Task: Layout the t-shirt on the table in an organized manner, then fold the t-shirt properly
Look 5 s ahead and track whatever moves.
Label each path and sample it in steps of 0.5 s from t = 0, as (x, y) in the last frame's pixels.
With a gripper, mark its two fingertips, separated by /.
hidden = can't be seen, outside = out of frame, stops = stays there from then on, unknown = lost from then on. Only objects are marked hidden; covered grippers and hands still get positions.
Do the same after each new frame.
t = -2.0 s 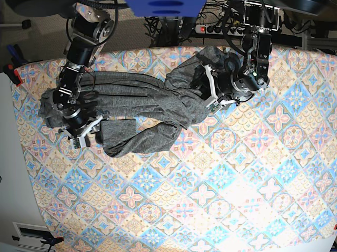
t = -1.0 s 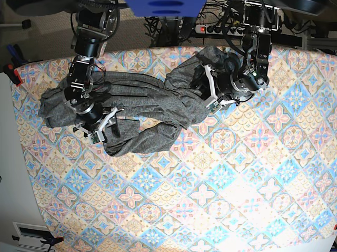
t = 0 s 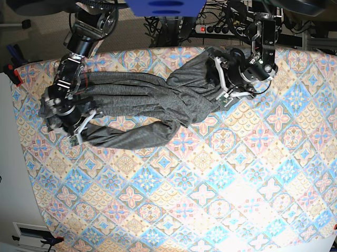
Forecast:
robot's left gripper: (217, 93)/(207, 84) (224, 91)/(214, 83) (223, 92)/(214, 83) (224, 92)/(214, 84) (224, 92)/(214, 84) (224, 92)/(215, 84) (224, 92)/(214, 84) (224, 91)/(214, 83) (222, 101)/(212, 91) stops
robot's right gripper: (85, 135)/(84, 135) (82, 136)/(81, 136) (55, 133)/(55, 133) (38, 125)/(38, 125) (43, 115)/(43, 115) (43, 107)/(35, 103) (38, 107)/(25, 98) (46, 110)/(35, 101) (46, 109)/(38, 100) (51, 107)/(48, 98) (64, 110)/(59, 102)

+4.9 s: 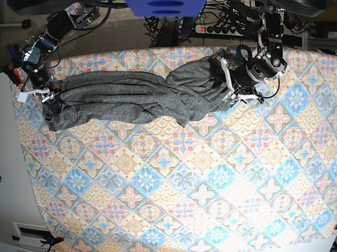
grey t-shirt: (143, 96) (146, 96) (142, 98) (134, 99) (129, 101) (131, 101) (137, 99) (143, 98) stops
robot's left gripper: (222, 99)/(212, 90) (222, 99)/(212, 90) (222, 105)/(212, 95) (228, 114)/(217, 106) (229, 110)/(218, 102) stops
robot's right gripper: (64, 110)/(59, 102) (80, 111)/(74, 106) (72, 110)/(70, 108) (52, 129)/(50, 127) (40, 120)/(37, 118) (57, 140)/(52, 140) (93, 123)/(88, 124) (112, 112)/(108, 114) (125, 103)/(115, 108) (139, 108)/(128, 116) (113, 119)/(113, 119)

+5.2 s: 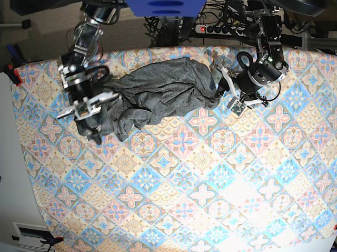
grey t-shirt: (145, 97) (145, 97) (145, 97) (145, 97) (145, 97) (145, 97) (143, 97) (132, 99) (126, 101) (126, 103) (129, 103)
robot's left gripper: (227, 108)/(216, 100) (227, 107)/(216, 100) (223, 107)/(212, 100) (212, 98)/(201, 90) (182, 97)/(167, 83) (223, 84)/(208, 75) (193, 91)/(179, 82) (162, 88)/(148, 76) (157, 98)/(156, 98) (161, 105)/(160, 105) (163, 89)/(162, 88)
robot's right gripper: (99, 139)/(99, 139) (111, 117)/(111, 117) (125, 115)/(125, 115) (138, 104)/(138, 104) (113, 119)/(106, 121) (116, 111)/(100, 117) (111, 109)/(90, 116) (111, 109)/(90, 116) (111, 109)/(90, 116) (99, 119)/(78, 125) (92, 121)/(72, 124)

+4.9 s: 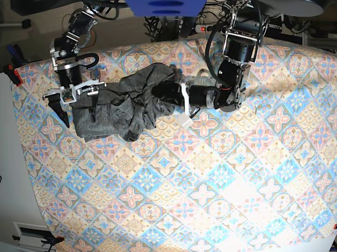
grey t-shirt: (126, 103) (143, 99) (162, 109) (171, 114) (172, 115) (165, 113) (164, 111) stops
robot's left gripper: (162, 94)/(161, 93) (190, 95)/(189, 94) (218, 130)/(217, 129) (231, 145)/(229, 144) (184, 148)/(183, 146) (144, 128)/(144, 126) (141, 104)/(141, 102) (125, 102)/(125, 95) (109, 109)/(108, 101) (183, 139)/(183, 138) (222, 120)/(222, 119)
robot's right gripper: (91, 120)/(70, 124) (93, 121)/(72, 124) (89, 119)/(68, 122) (89, 119)/(68, 121) (91, 116)/(71, 119) (91, 116)/(71, 118) (93, 114)/(73, 116) (93, 114)/(73, 117) (85, 112)/(66, 114) (92, 140)/(90, 140) (165, 123)/(165, 123)

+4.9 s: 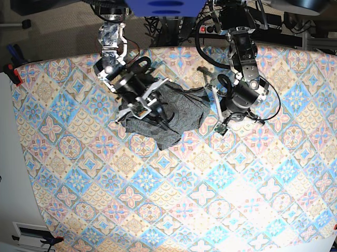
robot's left gripper: (219, 121)/(218, 121) (230, 114)/(229, 113) (227, 100)/(226, 99) (211, 66)/(210, 65) (217, 46)/(216, 46) (228, 10)/(227, 10) (213, 9)/(212, 8) (221, 20)/(220, 20) (222, 24)/(221, 24) (217, 27)/(217, 27) (218, 26)/(218, 26)
robot's right gripper: (161, 127)/(161, 127) (156, 103)/(156, 103) (115, 131)/(115, 131) (71, 94)/(71, 94) (51, 47)/(51, 47) (80, 27)/(80, 27) (100, 17)/(100, 17) (107, 24)/(107, 24) (110, 33)/(110, 33) (112, 27)/(112, 27) (113, 26)/(113, 26)

